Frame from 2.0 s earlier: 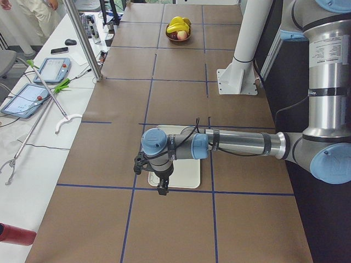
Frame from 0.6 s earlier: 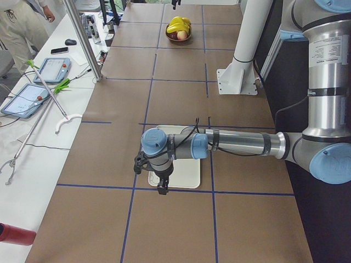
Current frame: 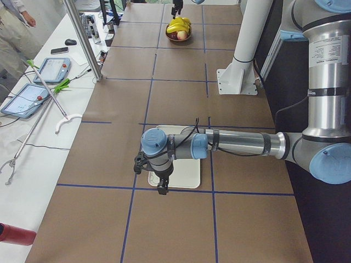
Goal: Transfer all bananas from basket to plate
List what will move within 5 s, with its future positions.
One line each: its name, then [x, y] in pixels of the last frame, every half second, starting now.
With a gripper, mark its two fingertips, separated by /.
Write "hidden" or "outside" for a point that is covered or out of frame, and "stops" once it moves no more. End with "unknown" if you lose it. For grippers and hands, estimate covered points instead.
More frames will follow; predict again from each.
yellow banana: [177, 21] [177, 21] [177, 21] [176, 18] [173, 18] [169, 20] [168, 24] [170, 31] [173, 38] [171, 46] [168, 53]
robot's left gripper: [166, 191]/[170, 172] [166, 191]/[170, 171] [166, 191]/[170, 171] [166, 191]/[170, 171] [164, 187]/[169, 168] [142, 162]/[150, 145] [146, 133]/[149, 117] [159, 103]/[159, 88] [169, 78]/[163, 65] [172, 67]/[165, 56] [167, 61]/[158, 51]
robot's right gripper: [174, 20]/[178, 15] [176, 22]/[180, 18] [177, 23]/[180, 20] [177, 21]/[179, 19] [174, 14]/[175, 12] [171, 16]/[172, 15] [170, 27]/[171, 26] [170, 36]/[171, 36] [171, 41]/[172, 42] [173, 48]/[173, 49] [175, 53]/[175, 54]

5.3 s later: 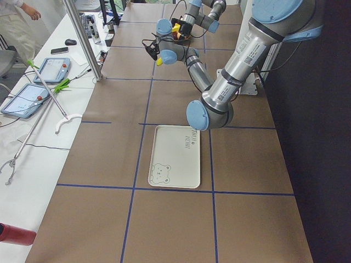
yellow banana: [167, 58] [168, 58] [168, 59] [167, 65] [166, 71] [167, 88] [170, 113] [171, 138] [169, 161] [168, 172] [168, 175]
robot's left gripper: [167, 62]/[158, 52] [169, 63]/[161, 53] [168, 61]/[164, 57] [167, 62]/[164, 58] [166, 69]/[163, 65] [162, 89]/[159, 85] [166, 115]/[164, 111] [167, 143]/[165, 138] [163, 169]/[161, 164] [163, 178]/[161, 173] [163, 174]/[157, 159]
robot's right gripper: [176, 54]/[176, 55] [176, 54]/[176, 55] [177, 54]/[176, 55] [178, 52]/[178, 53] [175, 45]/[177, 45] [170, 40]/[172, 38] [171, 32]/[171, 27] [173, 18]/[170, 13] [175, 13]/[172, 8] stops

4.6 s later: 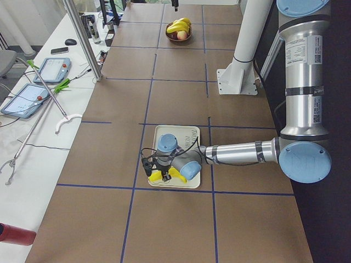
yellow banana: [183, 21] [183, 21] [183, 21] [183, 21] [183, 21] [183, 21] [183, 21] [179, 21] [174, 20] [168, 19] [165, 24]
robot's left gripper: [164, 178]/[161, 171] [162, 171]/[156, 156] [158, 159]/[154, 143] [158, 158]/[154, 141] [158, 158]/[154, 142] [159, 159]/[154, 143] [159, 159]/[154, 143] [159, 159]/[155, 143] [159, 157]/[155, 141] [155, 147]/[154, 130] [151, 125]/[151, 109]
robot's right gripper: [175, 12]/[173, 7] [175, 12]/[173, 7] [179, 14]/[177, 9] [183, 18]/[180, 14] [185, 21]/[182, 17] [185, 23]/[183, 20] [184, 23]/[183, 21] [183, 22]/[182, 20] [179, 15]/[178, 13] [173, 16]/[172, 14] [169, 23]/[168, 22]

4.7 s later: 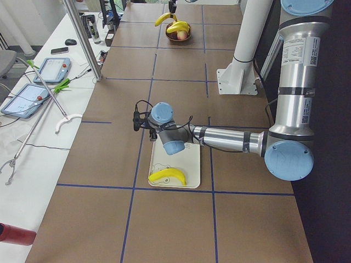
yellow banana: [165, 18] [166, 29] [167, 40] [167, 51] [169, 54] [171, 56] [172, 56] [172, 56] [172, 57] [171, 63] [169, 79]
robot's left gripper: [151, 137]/[151, 120] [153, 113]/[152, 98] [158, 87]/[153, 73] [163, 67]/[156, 54] [169, 62]/[161, 50] [169, 63]/[162, 51] [170, 63]/[163, 52] [168, 61]/[165, 56] [167, 61]/[164, 57] [166, 63]/[163, 59] [160, 75]/[157, 70]
robot's right gripper: [171, 19]/[170, 17] [169, 28]/[168, 27] [170, 39]/[170, 39] [171, 51]/[171, 51] [173, 55]/[173, 55] [177, 58]/[177, 57] [180, 57]/[179, 57] [180, 58]/[180, 57] [180, 57]/[180, 57] [180, 51]/[179, 50] [174, 43]/[174, 42]

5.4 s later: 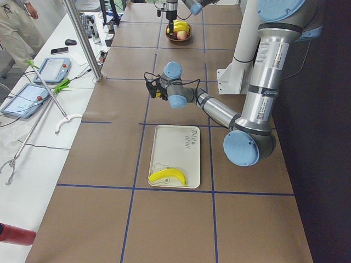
yellow banana: [167, 94] [171, 123] [172, 145] [171, 151] [170, 156] [169, 161] stops
robot's left gripper: [161, 97]/[158, 92] [166, 128]/[165, 124] [165, 152]/[163, 148] [162, 164]/[159, 159] [160, 166]/[154, 152] [153, 141]/[148, 126] [154, 136]/[149, 121] stops
robot's right gripper: [171, 39]/[170, 34] [171, 30]/[168, 24] [172, 27]/[169, 22] [172, 27]/[169, 22] [173, 26]/[169, 21] [178, 25]/[174, 20] [183, 22]/[180, 17] [182, 23]/[181, 19] [182, 23]/[181, 20] [182, 26]/[181, 23] [183, 28]/[182, 25]

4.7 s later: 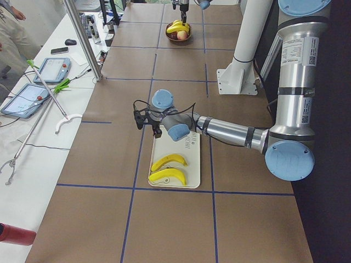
yellow banana: [180, 25] [177, 22] [174, 20] [170, 18] [165, 18] [162, 26] [162, 38] [163, 52] [166, 53] [168, 54] [171, 55]
robot's left gripper: [154, 135]/[150, 120] [154, 135]/[150, 120] [154, 135]/[150, 120] [154, 134]/[150, 119] [151, 119]/[148, 103] [156, 91]/[153, 77] [164, 73]/[159, 59] [169, 62]/[164, 49] [170, 62]/[165, 49] [169, 61]/[164, 51] [168, 59]/[165, 52]
robot's right gripper: [183, 27]/[182, 24] [182, 28]/[182, 25] [180, 25]/[180, 23] [175, 16]/[174, 15] [170, 20]/[170, 19] [170, 29]/[169, 28] [172, 41]/[171, 41] [172, 54]/[171, 53] [175, 57]/[174, 56] [176, 57]/[175, 56] [177, 57]/[176, 57]

